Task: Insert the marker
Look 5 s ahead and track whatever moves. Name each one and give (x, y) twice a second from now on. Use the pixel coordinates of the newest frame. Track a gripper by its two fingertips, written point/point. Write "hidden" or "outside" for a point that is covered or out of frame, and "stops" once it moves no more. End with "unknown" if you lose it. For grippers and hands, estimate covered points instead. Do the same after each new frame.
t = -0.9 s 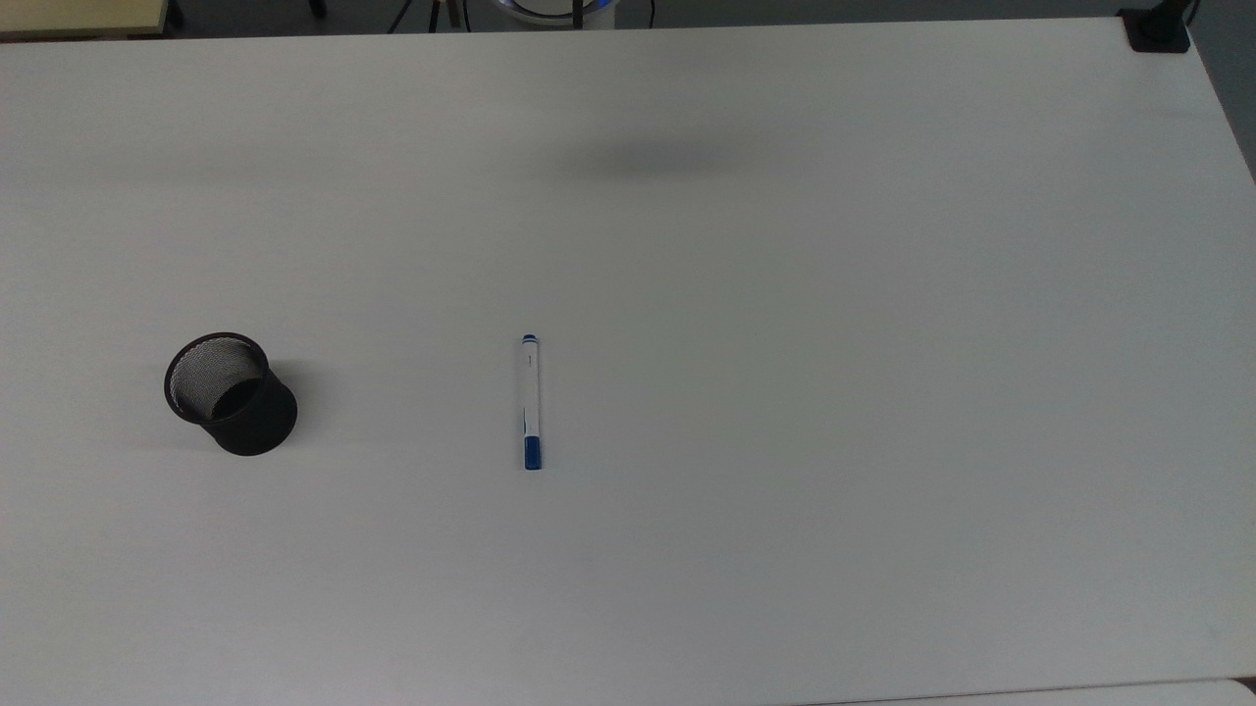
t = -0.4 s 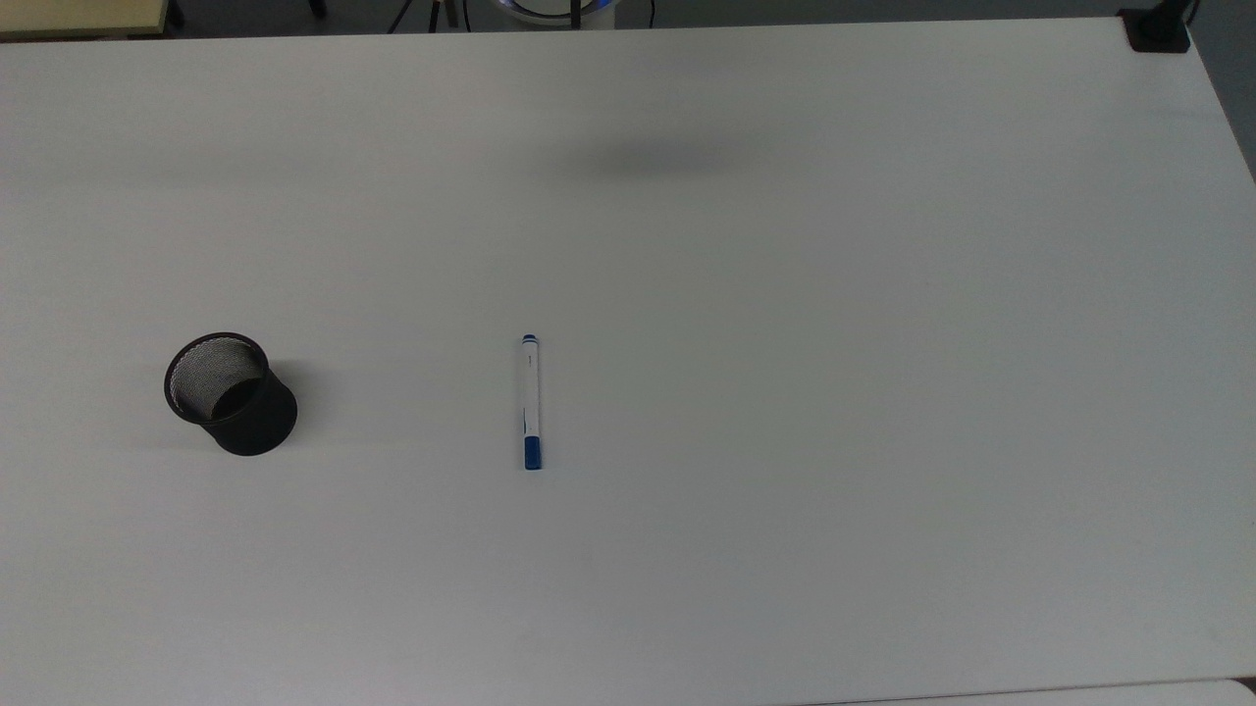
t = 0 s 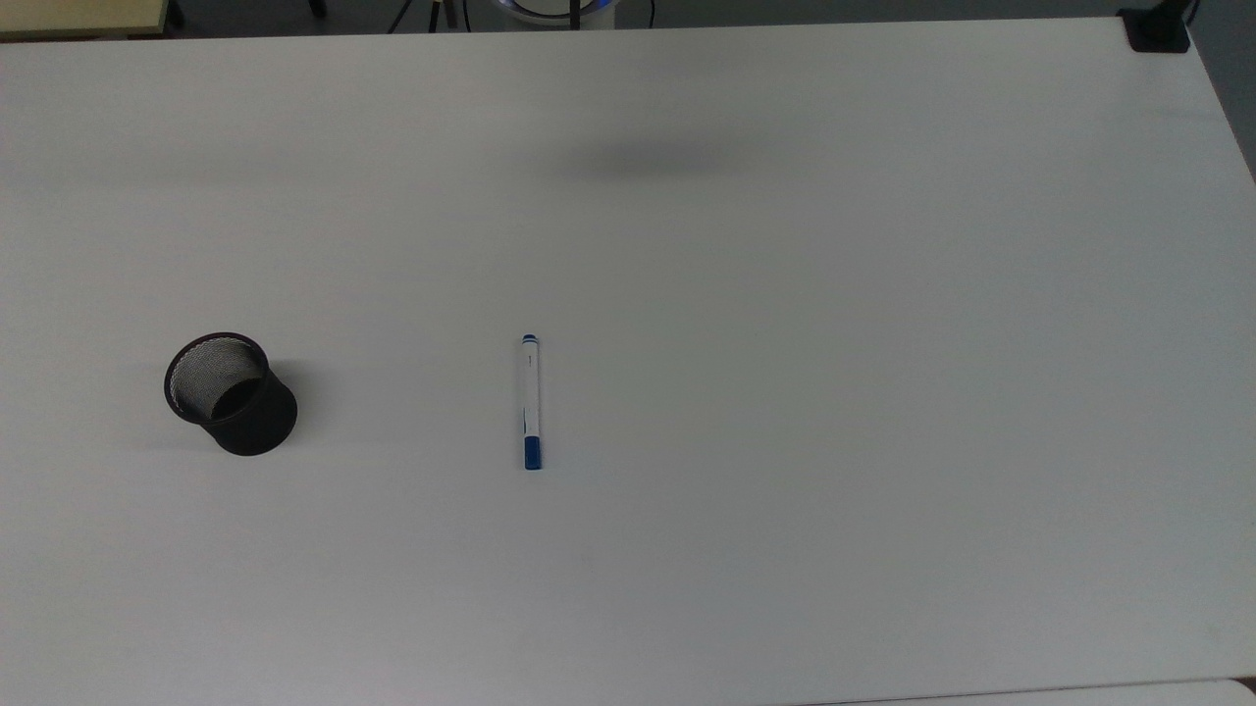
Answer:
white marker with blue cap: (532, 402) (532, 402) (532, 402) (532, 402) (531, 403) (480, 404) (307, 376) (181, 363) (159, 380) (201, 394) (228, 398)
gripper: (457, 18)/(568, 20) (445, 112)/(558, 113) (476, 310)/(577, 307) (504, 425)/(579, 426) (510, 447)/(549, 449) (500, 455)/(516, 457) (270, 403)/(288, 410) (94, 392)/(113, 399) (113, 422)/(131, 429) (143, 428)/(168, 436) (155, 415)/(249, 440)

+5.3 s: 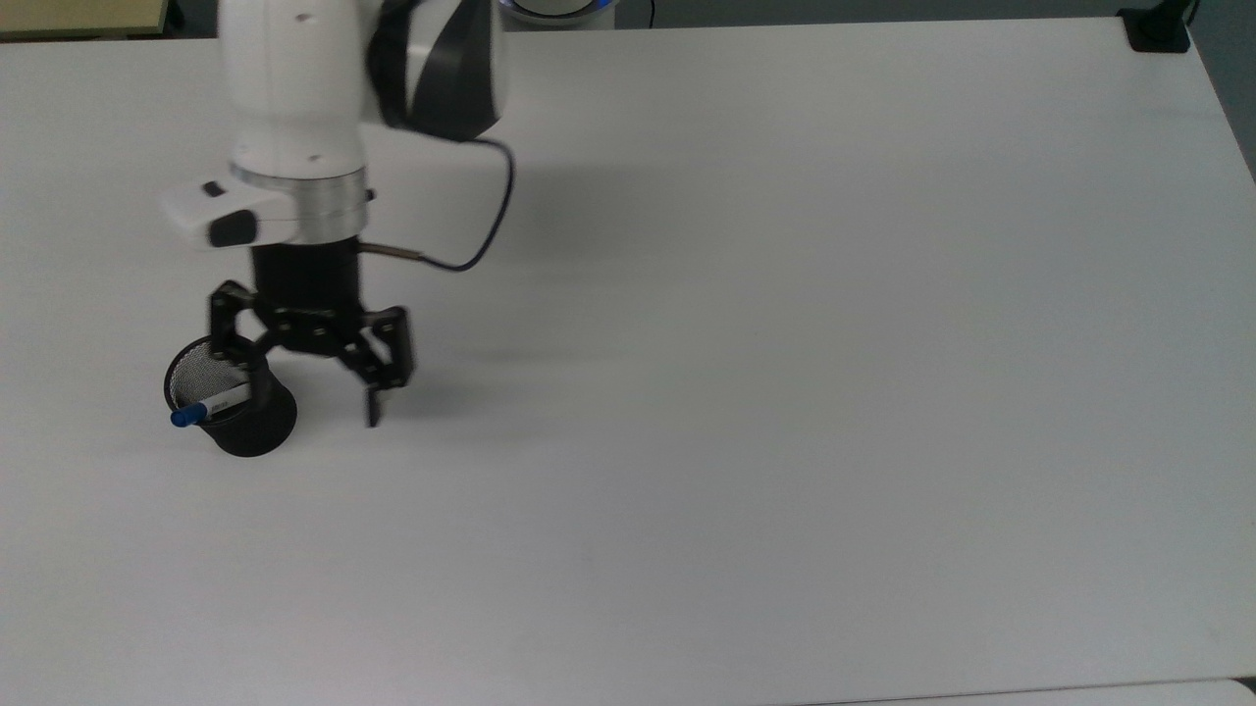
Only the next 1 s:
gripper: (262, 405)/(367, 422) (440, 265)/(549, 268) (452, 78)/(564, 85)

